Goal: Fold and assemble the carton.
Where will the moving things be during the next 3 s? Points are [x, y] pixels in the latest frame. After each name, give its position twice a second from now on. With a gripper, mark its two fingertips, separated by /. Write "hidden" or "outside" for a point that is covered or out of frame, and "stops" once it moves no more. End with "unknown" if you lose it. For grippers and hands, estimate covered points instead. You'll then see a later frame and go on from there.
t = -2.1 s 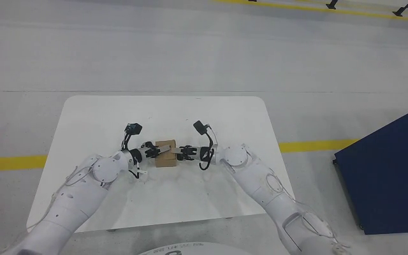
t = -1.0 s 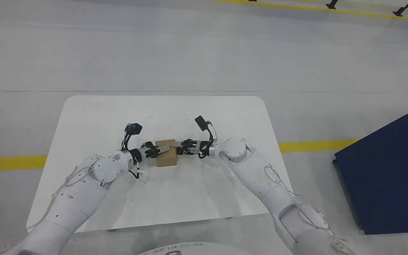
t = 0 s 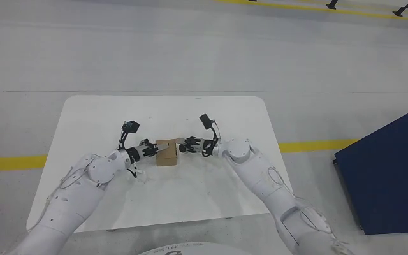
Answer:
small brown cardboard carton: [166, 153] [166, 153] [166, 153] [163, 152] [161, 152] [159, 152] [156, 152]
left gripper: [168, 145]/[163, 150] [142, 145]/[137, 149] [115, 144]/[111, 147] stops
right gripper: [176, 141]/[180, 148] [171, 142]/[174, 149] [166, 143]/[168, 150] [163, 142]/[163, 148] [165, 140]/[164, 147] [176, 140]/[176, 145] [174, 132]/[175, 137]

